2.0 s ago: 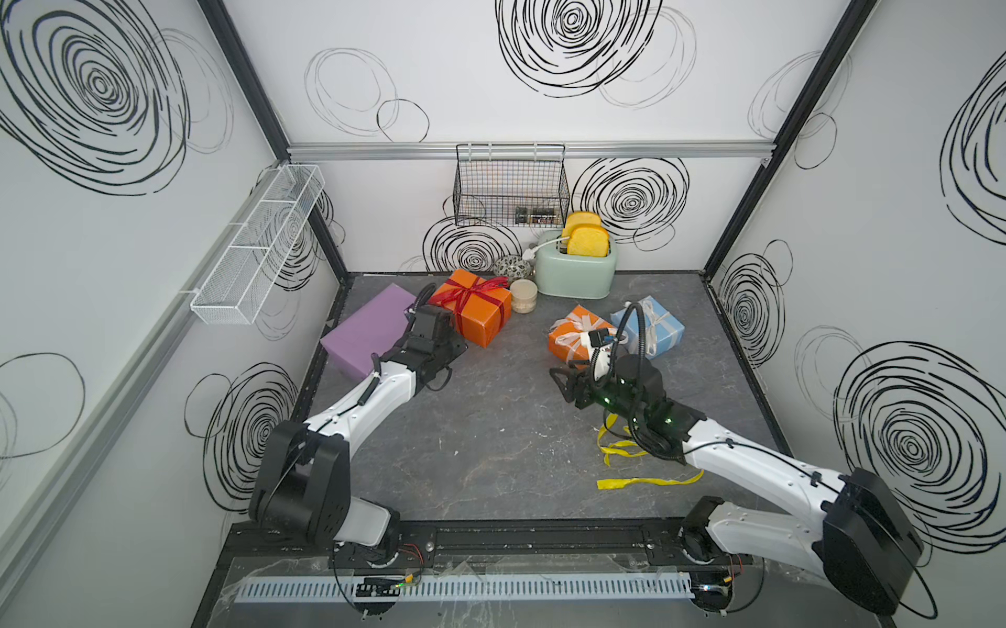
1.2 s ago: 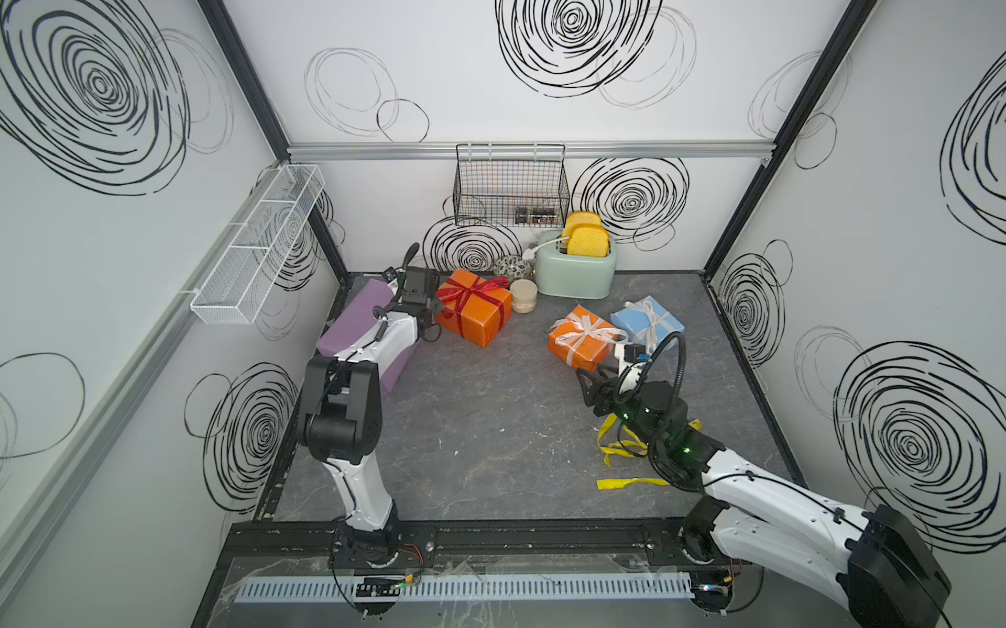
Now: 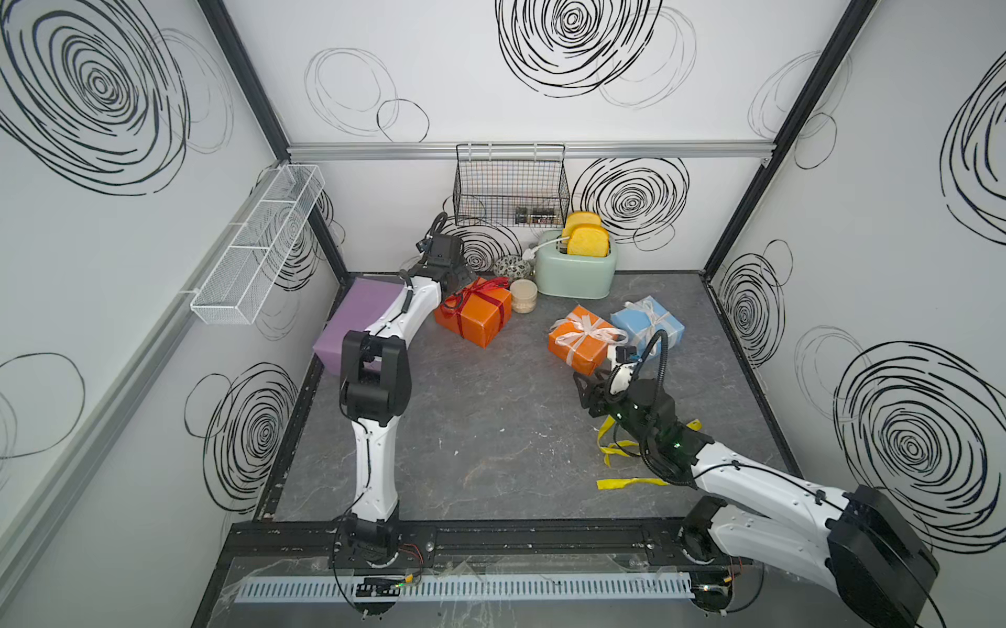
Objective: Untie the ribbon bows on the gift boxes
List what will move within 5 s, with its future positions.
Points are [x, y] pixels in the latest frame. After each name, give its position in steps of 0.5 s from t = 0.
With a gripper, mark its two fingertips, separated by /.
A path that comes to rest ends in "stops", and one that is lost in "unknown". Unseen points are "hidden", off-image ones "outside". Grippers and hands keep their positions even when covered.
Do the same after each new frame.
large orange gift box: [473, 308] [474, 308] [475, 309] [486, 324] [515, 363] [536, 394] [534, 402] [520, 407] [513, 407] stops
red ribbon: [473, 297] [474, 297] [476, 298] [490, 311] [519, 347] [537, 379] [532, 389] [520, 391] [514, 389] [512, 383] [508, 378]
robot's left gripper: [441, 291]/[468, 273] [444, 292]/[465, 279] [455, 288]/[461, 286] [474, 307]/[476, 306] [496, 345]/[497, 344] [522, 386]/[526, 386] [516, 372]/[518, 371] [518, 352]/[519, 352] [522, 335]/[522, 335] [518, 298]/[519, 298] [502, 274]/[505, 273]
robot's right gripper: [574, 374]/[594, 371] [574, 374]/[594, 371] [574, 374]/[594, 371] [574, 373]/[594, 370] [577, 370]/[597, 367] [579, 370]/[599, 368] [579, 375]/[599, 374] [571, 379]/[590, 377] [544, 385]/[559, 380] stops

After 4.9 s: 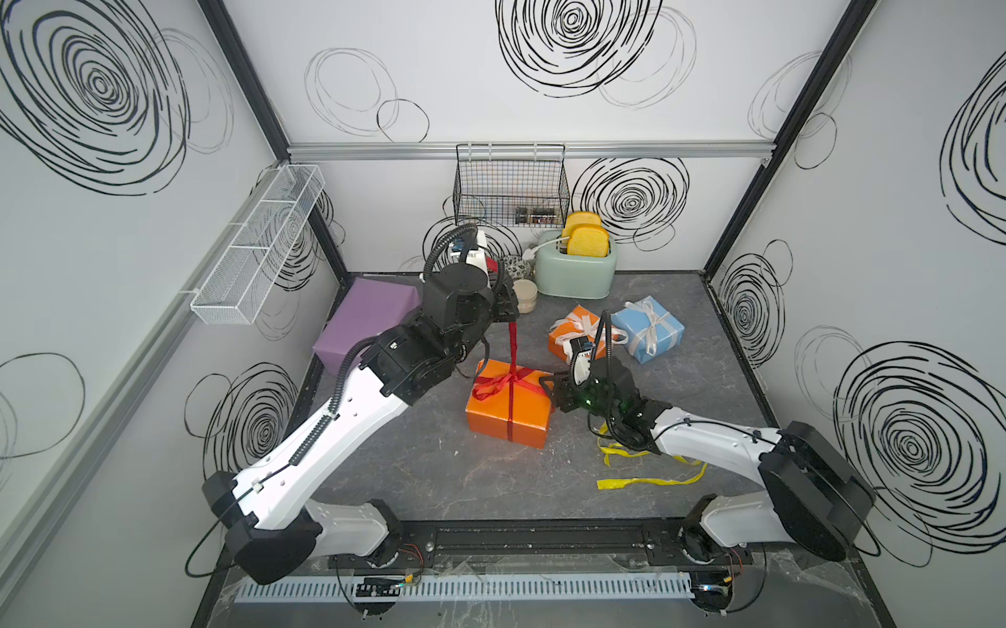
large orange gift box: [509, 403] [509, 403] [512, 402] [512, 403] [514, 400] [520, 394] [516, 393] [513, 392] [512, 392] [515, 393] [530, 400]
red ribbon: [509, 378] [503, 378] [501, 394] [501, 396] [503, 394] [507, 386] [504, 385] [502, 385] [505, 383] [525, 378] [537, 390]
robot's left gripper: [507, 274]/[507, 274] [454, 316]/[467, 314] [435, 390]/[471, 389] [446, 390]/[483, 394] [444, 388]/[482, 392] [451, 393]/[491, 399] stops
robot's right gripper: [539, 381]/[554, 377] [541, 381]/[556, 377] [543, 376]/[560, 371] [503, 393]/[522, 379] [507, 388]/[525, 376] [530, 387]/[550, 377] [519, 384]/[537, 372] [525, 379]/[542, 367] [530, 371]/[531, 370] [574, 372]/[574, 372] [584, 395]/[585, 395]

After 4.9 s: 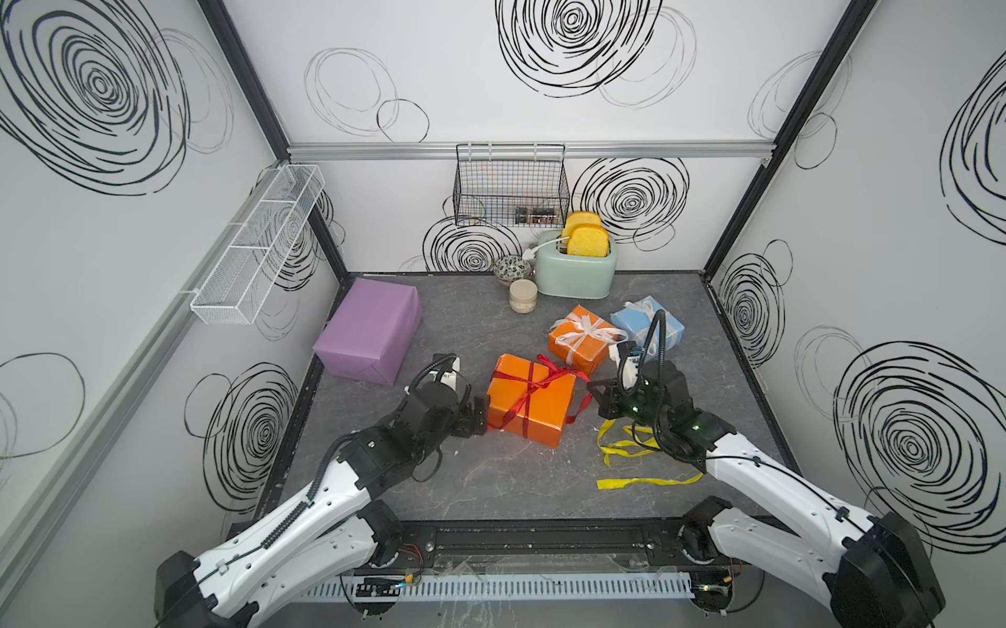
large orange gift box: [530, 400] [530, 400] [530, 400] [530, 400] [530, 400] [528, 400] [508, 391] [495, 386] [493, 386] stops
red ribbon: [538, 389] [532, 392] [531, 392] [530, 392] [528, 392] [524, 392] [509, 388] [501, 387] [501, 394] stops
robot's left gripper: [448, 394]/[489, 398] [502, 384]/[533, 386] [519, 387]/[546, 377] [520, 388]/[540, 378] [522, 380]/[533, 374] [501, 354]/[502, 354] [454, 337]/[454, 337] [440, 336]/[447, 329] [457, 353]/[487, 327] [475, 348]/[488, 337] [480, 340]/[481, 339]
robot's right gripper: [586, 387]/[587, 386] [577, 411]/[578, 411] [578, 413]/[579, 413] [576, 416]/[577, 415] [574, 418]/[575, 418] [575, 419]/[575, 419] [577, 420]/[578, 419] [566, 406]/[581, 404] [533, 374]/[551, 369] [518, 387]/[533, 379] [520, 386]/[537, 376]

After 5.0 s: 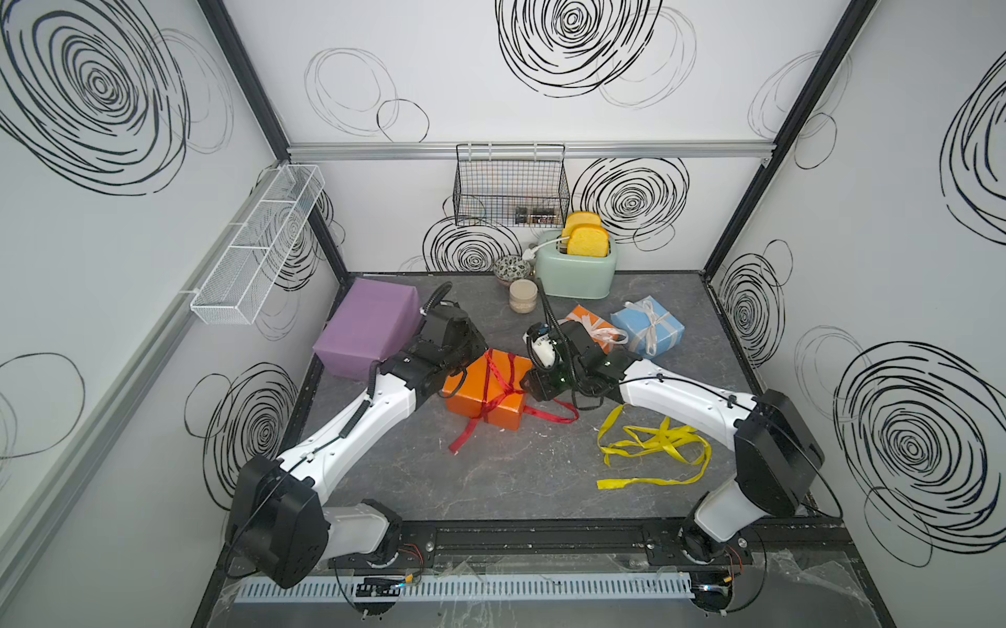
red ribbon: [498, 397] [498, 396] [495, 391] [520, 381] [526, 378] [516, 375] [517, 375] [520, 376] stops
robot's left gripper: [480, 340]/[480, 339] [480, 340]/[480, 339] [479, 340]/[480, 339] [470, 337]/[472, 336] [455, 332]/[456, 331] [440, 327]/[441, 325] [470, 315]/[472, 312] [482, 295]/[493, 281] [489, 291]/[516, 269] [454, 329]/[487, 314] [443, 350]/[471, 330]
robot's right gripper: [520, 386]/[537, 376] [518, 401]/[532, 389] [521, 391]/[522, 391] [569, 368]/[570, 367] [606, 366]/[607, 366] [581, 380]/[581, 380] [571, 389]/[572, 389] [570, 392]/[571, 392] [571, 382]/[574, 382] [556, 388]/[572, 386] [571, 379]/[597, 382]

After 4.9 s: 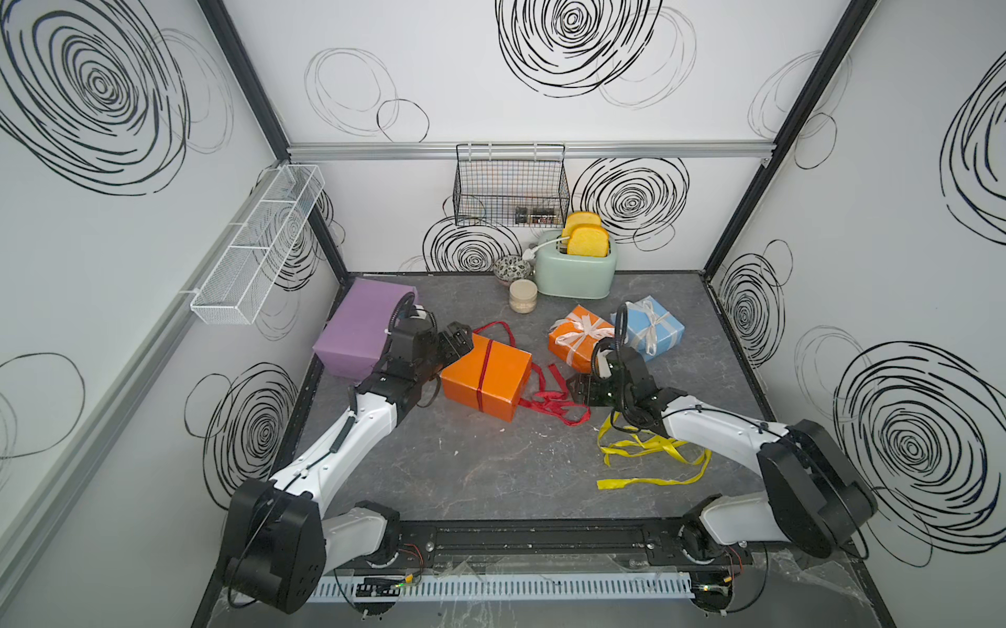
red ribbon: [525, 382] [525, 382] [525, 382] [525, 382] [526, 382] [527, 384] [532, 383] [529, 378] [521, 365] [520, 346] [525, 344]
robot's left gripper: [441, 348]/[470, 329] [447, 355]/[472, 335] [441, 357]/[459, 339] [440, 356]/[456, 340] [440, 357]/[456, 340] [439, 357]/[456, 341] [440, 358]/[456, 341] [440, 359]/[457, 341] [440, 359]/[457, 341] [438, 357]/[459, 338] [492, 336]/[518, 333]
robot's right gripper: [567, 383]/[594, 385] [565, 353]/[588, 356] [481, 351]/[499, 348] [474, 358]/[490, 354] [481, 359]/[492, 356] [491, 356]/[492, 356] [500, 360]/[500, 360] [490, 351]/[491, 351] [489, 307]/[489, 307] [507, 258]/[507, 258] [522, 256]/[522, 256]

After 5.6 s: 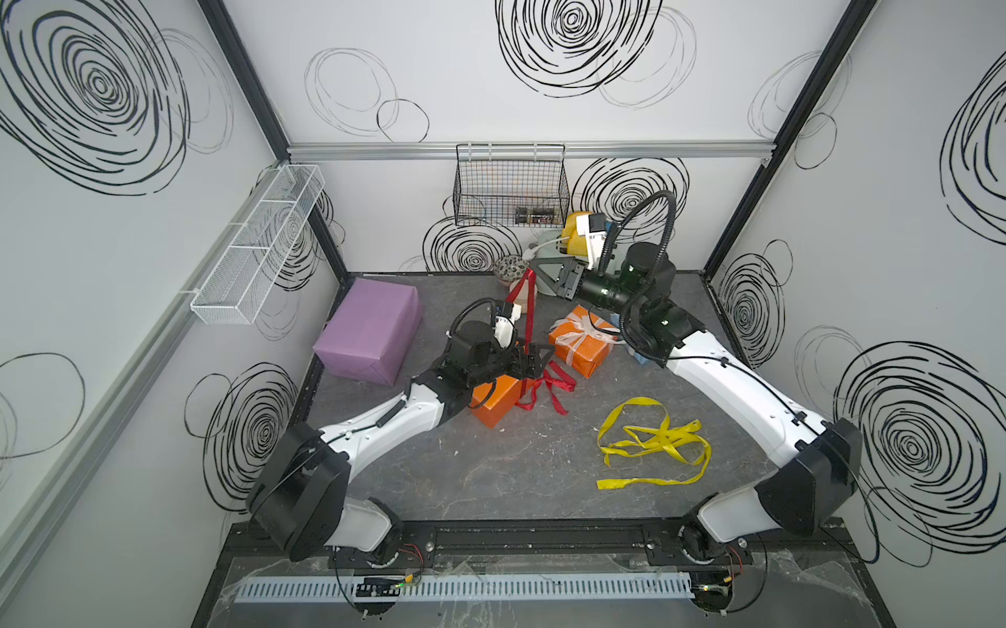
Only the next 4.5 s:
red ribbon: [531, 347] [531, 348] [520, 336] [523, 317] [524, 310] [525, 327] [523, 326] [521, 325] [523, 326] [521, 335]
robot's left gripper: [527, 342]/[555, 349] [528, 325]/[528, 325] [506, 260]/[507, 260] [531, 226]/[532, 226] [534, 218]/[535, 218] [528, 240]/[529, 240] [522, 240]/[523, 240] stops
robot's right gripper: [532, 262]/[532, 262] [540, 269]/[541, 269] [553, 271]/[553, 271] [541, 299]/[548, 299] [525, 363]/[538, 356] [527, 337]/[527, 337] [528, 358]/[544, 348] [510, 356]/[510, 356] [517, 300]/[518, 299] [514, 289]/[514, 288]

